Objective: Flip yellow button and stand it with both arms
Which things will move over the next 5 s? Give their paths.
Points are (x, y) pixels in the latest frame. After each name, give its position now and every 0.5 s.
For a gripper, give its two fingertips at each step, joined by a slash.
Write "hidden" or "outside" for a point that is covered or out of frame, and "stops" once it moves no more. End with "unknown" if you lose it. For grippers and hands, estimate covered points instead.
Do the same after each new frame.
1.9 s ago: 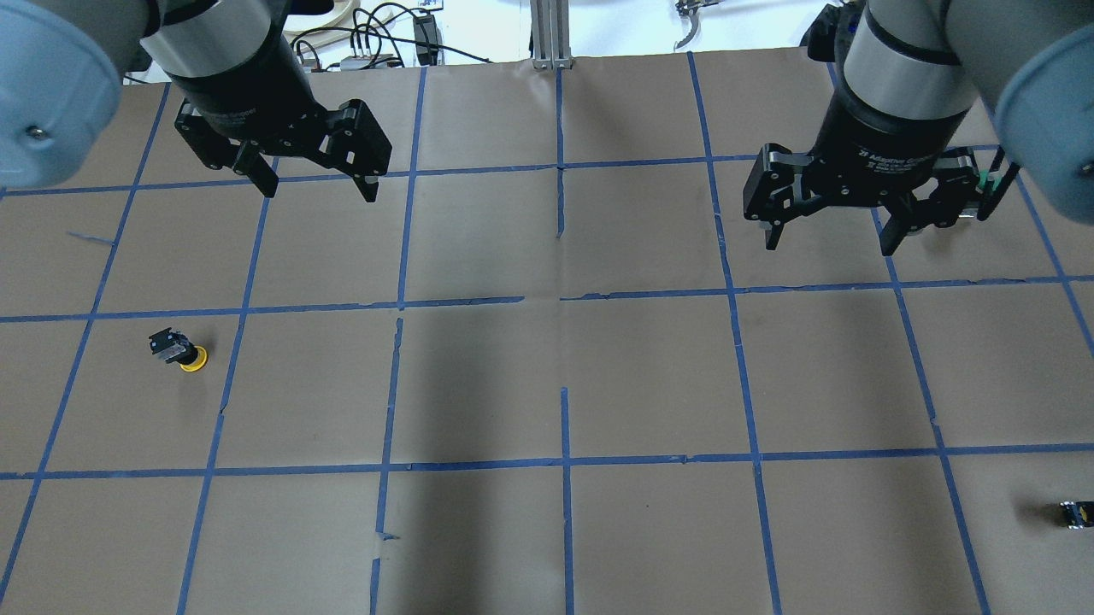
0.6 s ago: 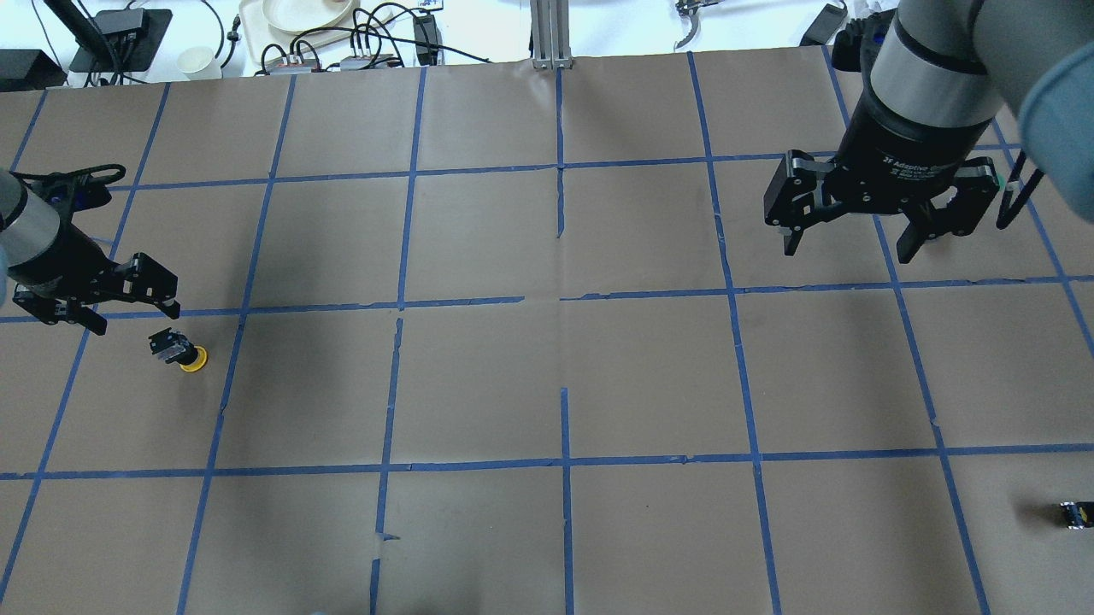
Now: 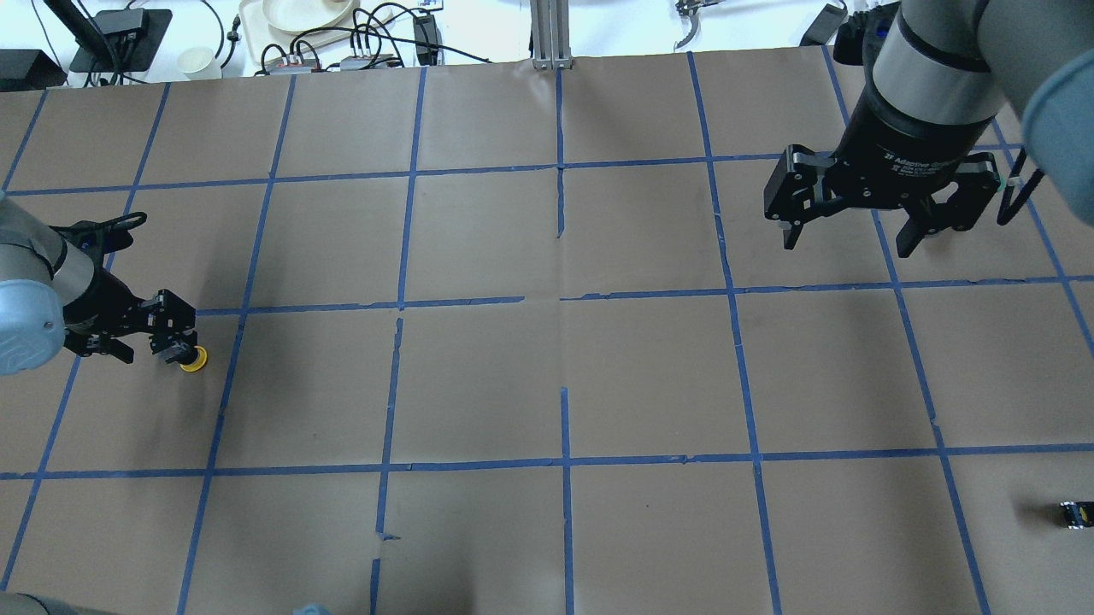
yellow push button: (178, 350) (180, 350) (198, 345) (319, 316) (453, 264) (541, 221) (602, 207) (630, 185) (640, 177) stops
robot's left gripper: (132, 356)/(191, 340) (142, 351)/(185, 340) (192, 340)/(216, 331) (296, 323)/(310, 308) (437, 277)/(440, 257) (530, 232)/(527, 212) (589, 222)/(579, 203) (614, 201)/(604, 181) (624, 186)/(614, 164) (626, 183)/(616, 162) (624, 193)/(603, 151)
robot's right gripper: (791, 241)/(895, 249) (788, 238)/(892, 247) (787, 246)/(891, 254) (788, 235)/(892, 244) (754, 206)/(844, 243) (716, 138)/(780, 211) (675, 95)/(721, 189) (657, 104)/(700, 202) (649, 123)/(688, 212) (650, 151)/(670, 197) (650, 149)/(669, 193)

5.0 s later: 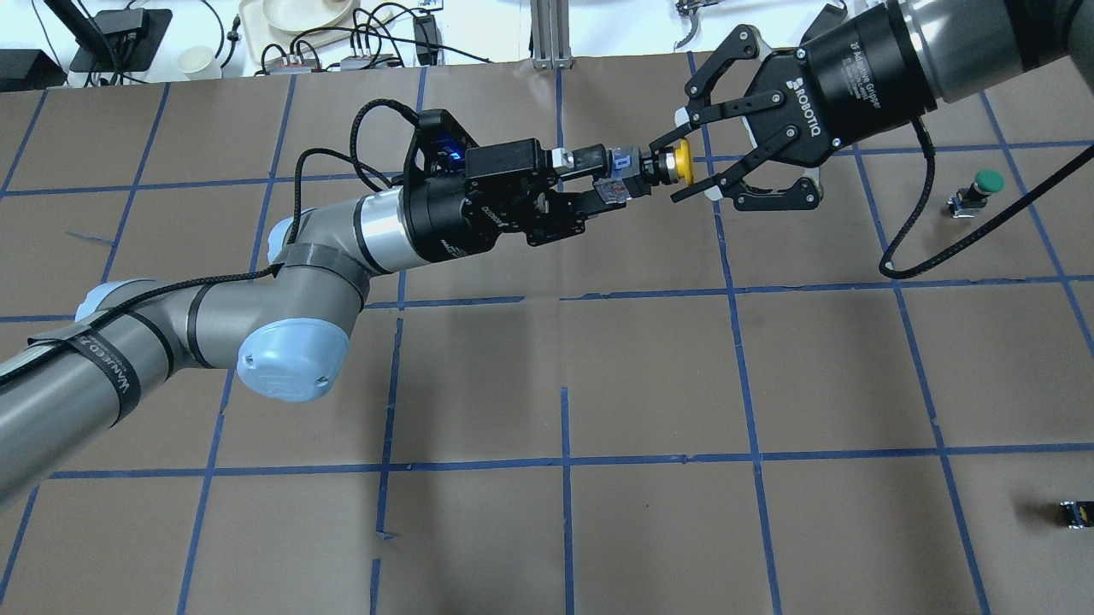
yellow push button: (643, 173) (701, 189) (786, 236) (872, 282) (935, 287) (994, 283) (1012, 294) (1019, 305) (1024, 314) (1023, 327) (1017, 340)
robot's left gripper: (623, 193)/(602, 147) (609, 155)/(621, 89) (571, 106)/(617, 42) (507, 156)/(579, 110) (340, 218)/(423, 209) (267, 207)/(354, 210) (263, 207)/(350, 207) (253, 208)/(341, 206) (243, 210)/(332, 208) stops
robot's right gripper: (651, 148)/(670, 192) (705, 170)/(729, 208) (796, 230)/(830, 249) (867, 276)/(899, 272) (938, 278)/(959, 260) (1007, 279)/(1018, 254) (1014, 289)/(1016, 262) (1029, 307)/(1024, 279) (1039, 319)/(1031, 292) (1033, 329)/(1025, 299) (1046, 340)/(1033, 281)

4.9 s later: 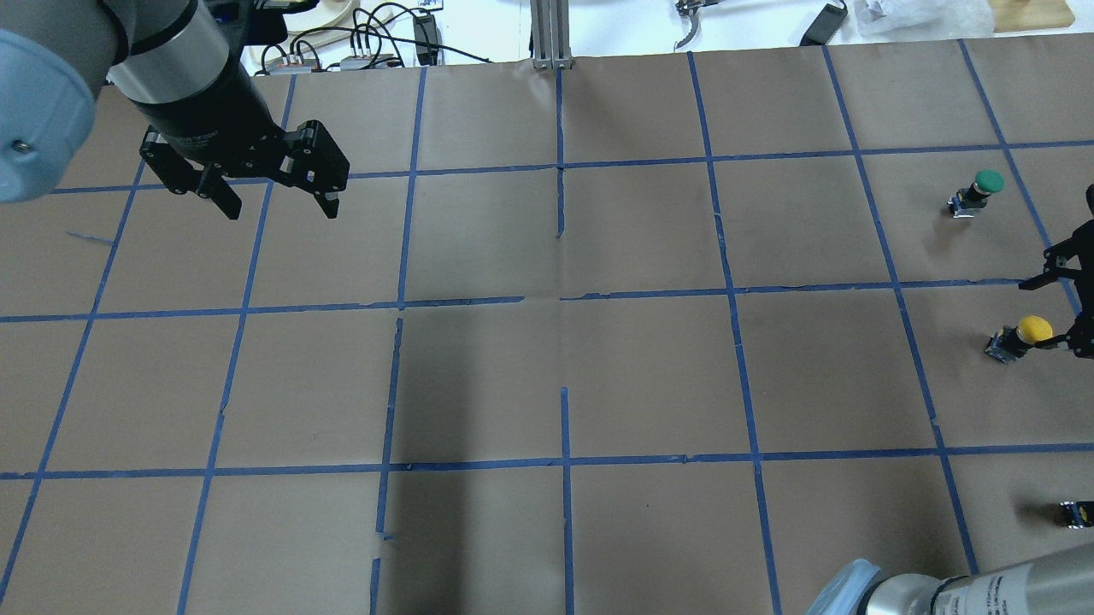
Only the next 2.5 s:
robot's right gripper: (1039, 336)/(1027, 289) (1050, 337)/(1053, 277) (1037, 313)/(1069, 268) (950, 249)/(1017, 229) (842, 237)/(936, 248) (775, 264)/(875, 284)

